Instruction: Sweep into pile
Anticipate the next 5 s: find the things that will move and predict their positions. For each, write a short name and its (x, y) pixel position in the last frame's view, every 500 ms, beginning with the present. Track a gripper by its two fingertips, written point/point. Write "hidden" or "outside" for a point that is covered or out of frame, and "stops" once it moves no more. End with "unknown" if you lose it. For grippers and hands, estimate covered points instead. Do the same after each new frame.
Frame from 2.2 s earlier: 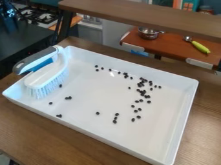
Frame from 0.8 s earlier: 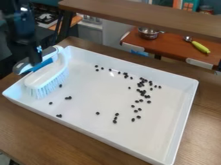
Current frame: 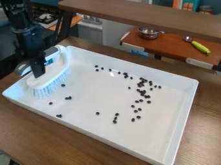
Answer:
white scrub brush with grey handle: (46, 72) (56, 76) (75, 85) (104, 97) (135, 109) (155, 107) (126, 58) (86, 47) (64, 49) (61, 58) (68, 64)
black beans: (128, 92) (129, 92) (131, 93) (133, 94) (140, 99) (147, 103) (143, 103) (142, 102) stops
black robot gripper: (40, 76)/(33, 70) (49, 81)/(41, 75) (71, 90)/(62, 85) (103, 105)/(92, 100) (137, 119)/(123, 112) (159, 116)/(143, 110) (124, 55)/(108, 53) (84, 45)/(71, 44) (63, 49)/(53, 46) (62, 59)/(52, 55) (70, 64)/(58, 60)

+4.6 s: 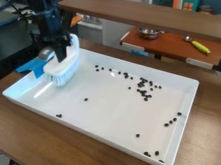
white scrub brush with grey handle: (61, 61) (70, 64) (83, 68) (101, 72) (123, 78) (148, 86) (169, 93) (168, 92) (133, 58) (88, 43) (57, 57)
black beans: (141, 102) (141, 102) (142, 102) (144, 103) (148, 104) (159, 109) (171, 113) (170, 115) (163, 115) (160, 115) (159, 115)
black robot gripper: (62, 61)/(52, 57) (72, 64)/(60, 60) (85, 68)/(73, 64) (105, 75)/(92, 71) (128, 83)/(114, 79) (155, 92)/(139, 88) (177, 101)/(159, 96) (175, 93)/(157, 90) (134, 55)/(118, 55) (84, 41)/(72, 40) (51, 57)/(41, 55)

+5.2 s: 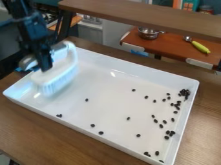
white scrub brush with grey handle: (53, 70) (52, 82) (59, 89) (77, 93) (101, 102) (131, 113) (156, 121) (153, 112) (142, 95) (121, 79) (95, 70)
black beans: (159, 115) (159, 115) (159, 115) (161, 116) (164, 116) (168, 118) (172, 120) (171, 121) (167, 122) (165, 122) (165, 122)
black robot gripper: (47, 70)/(38, 67) (47, 84)/(38, 79) (54, 93)/(44, 87) (74, 100)/(63, 94) (101, 111)/(89, 105) (134, 124)/(120, 117) (162, 133)/(145, 126) (160, 121)/(142, 115) (148, 99)/(129, 95) (125, 81)/(109, 77) (97, 72)/(84, 69)

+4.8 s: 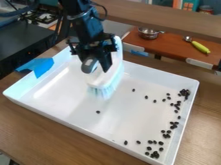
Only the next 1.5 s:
white scrub brush with grey handle: (104, 69) (81, 72) (80, 84) (94, 93)
black robot gripper: (107, 71)/(94, 68) (82, 75)/(71, 71) (81, 89)/(70, 84) (97, 99)/(85, 94)

